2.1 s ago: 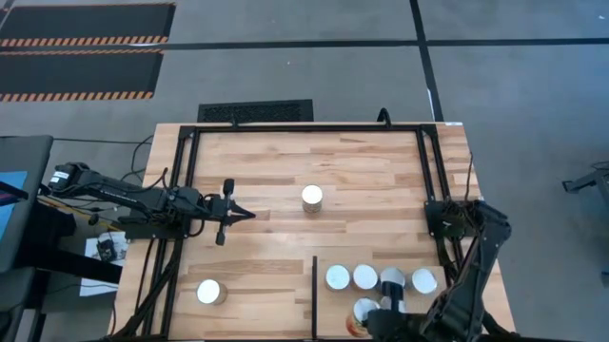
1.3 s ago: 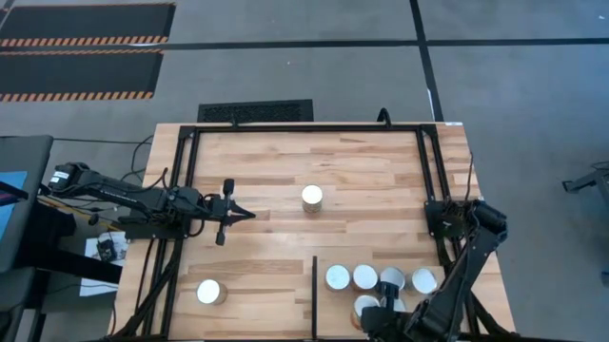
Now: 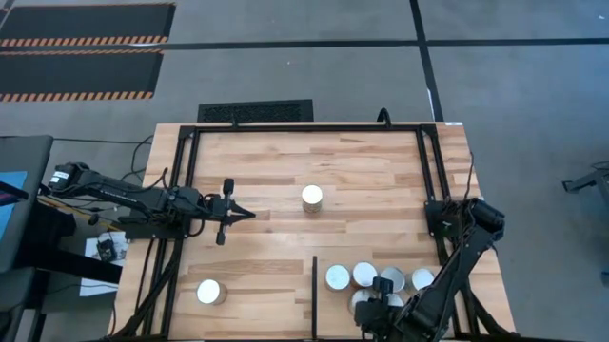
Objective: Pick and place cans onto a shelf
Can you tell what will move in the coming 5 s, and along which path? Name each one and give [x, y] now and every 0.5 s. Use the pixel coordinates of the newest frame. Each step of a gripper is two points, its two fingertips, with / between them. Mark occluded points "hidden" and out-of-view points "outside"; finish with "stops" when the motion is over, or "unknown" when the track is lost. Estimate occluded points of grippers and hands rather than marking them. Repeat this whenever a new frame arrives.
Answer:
pale-labelled can with silver lid: [312, 199] [312, 199] [312, 199] [312, 199] [312, 199] [312, 199] hidden hidden [338, 206] [376, 241] [414, 298]
robot's right gripper: [360, 318]/[361, 312] [360, 319]/[361, 313] [351, 309]/[351, 308] [332, 281]/[332, 281] [324, 242]/[323, 242] [313, 210]/[313, 205] [310, 206]/[310, 197] [315, 199]/[315, 198] [334, 207]/[334, 206] [379, 242]/[379, 242] [418, 311]/[418, 311]

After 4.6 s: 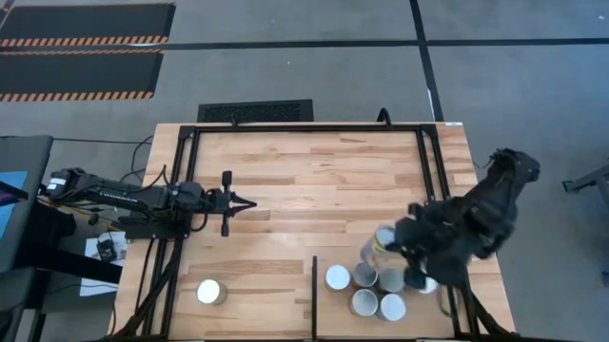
pale-labelled can with silver lid: [380, 247] [420, 306] [429, 327] [423, 321] [422, 313] [421, 310] [421, 309] [422, 309] [422, 309] hidden [422, 309]
robot's left gripper: [257, 205]/[257, 205] [257, 204]/[257, 204] [257, 204]/[257, 204] [257, 204]/[257, 204] [257, 204]/[257, 204] [257, 204]/[257, 204] [257, 204]/[257, 204] [257, 204]/[257, 204] [257, 204]/[257, 204] [253, 217]/[253, 217] [246, 230]/[246, 230]
robot's right gripper: [385, 250]/[385, 250] [423, 316]/[423, 316] [426, 324]/[426, 324] [420, 316]/[420, 316] [415, 313]/[415, 313] [415, 315]/[417, 312] [414, 316]/[416, 312] [432, 334]/[432, 333] [432, 330]/[432, 329] [382, 299]/[382, 299] [335, 274]/[335, 274]

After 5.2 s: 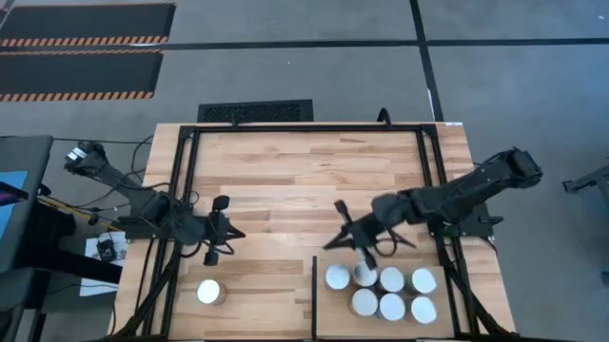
red and yellow can with silver lid: [211, 292] [211, 292] [212, 290] [212, 288] [224, 281] [253, 257] [278, 234] [287, 223] stops
robot's left gripper: [245, 235]/[245, 235] [234, 262]/[234, 262] [211, 295]/[211, 297] [211, 294]/[210, 302] [214, 294]/[214, 295] [254, 269]/[254, 269] [279, 239]/[279, 239] [287, 227]/[287, 227] stops
robot's right gripper: [325, 250]/[325, 250] [318, 229]/[318, 229] [317, 228]/[317, 228] [315, 223]/[315, 222] [315, 223]/[315, 222] stops

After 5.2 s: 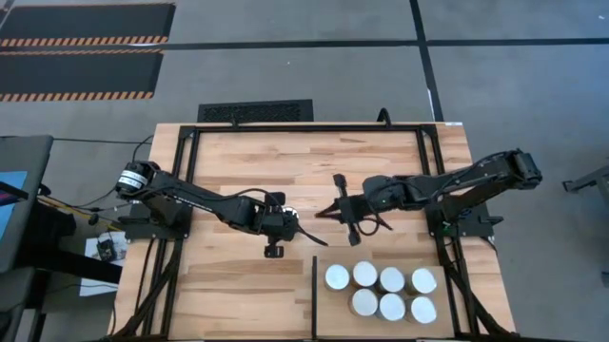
red and yellow can with silver lid: [288, 220] [288, 222] [289, 226] [290, 232] [287, 234] [284, 236] [290, 223] [293, 217] [294, 215] [303, 212] [317, 236]
robot's left gripper: [287, 226]/[287, 228] [288, 226]/[288, 228] [288, 236]/[288, 239] [271, 234]/[270, 236] [262, 231]/[262, 233] [262, 231]/[262, 233] [262, 228]/[262, 230] [262, 225]/[262, 227] [261, 225]/[262, 227] stops
robot's right gripper: [315, 217]/[315, 216] [307, 221]/[307, 220] [296, 232]/[294, 224] [298, 238]/[295, 227] [294, 227]/[291, 220] [286, 232]/[285, 231] [288, 215]/[287, 213] [295, 228]/[293, 221] [293, 221]/[292, 216] [300, 216]/[300, 216] [329, 243]/[329, 243]

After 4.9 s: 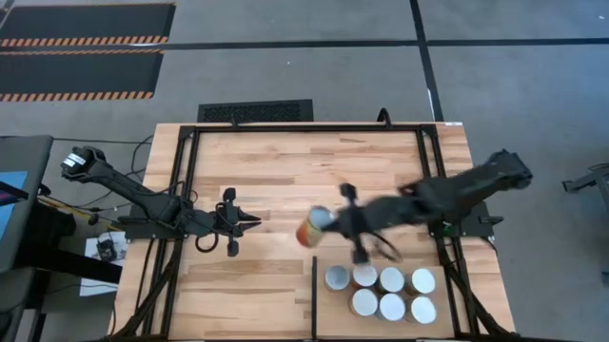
red and yellow can with silver lid: [314, 226] [329, 274] [340, 311] [337, 306] [335, 303] [335, 301] stops
robot's right gripper: [319, 230]/[319, 229] [355, 305]/[354, 304] [345, 327]/[344, 326] [338, 321]/[338, 321] [336, 317]/[336, 317] [335, 316]/[335, 315] [335, 317]/[334, 313] [336, 315]/[335, 310] [342, 298]/[342, 297] [330, 264]/[330, 264] [324, 222]/[324, 222]

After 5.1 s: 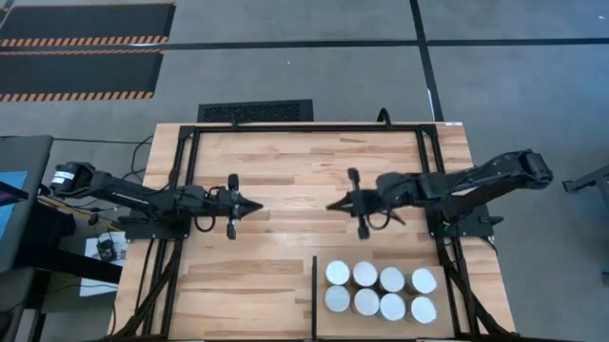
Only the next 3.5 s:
robot's left gripper: [263, 209]/[263, 209] [258, 197]/[258, 197] [249, 196]/[249, 196] [238, 191]/[238, 191] stops
robot's right gripper: [326, 212]/[326, 212] [345, 192]/[345, 192] [371, 189]/[371, 188] [381, 185]/[381, 185] stops

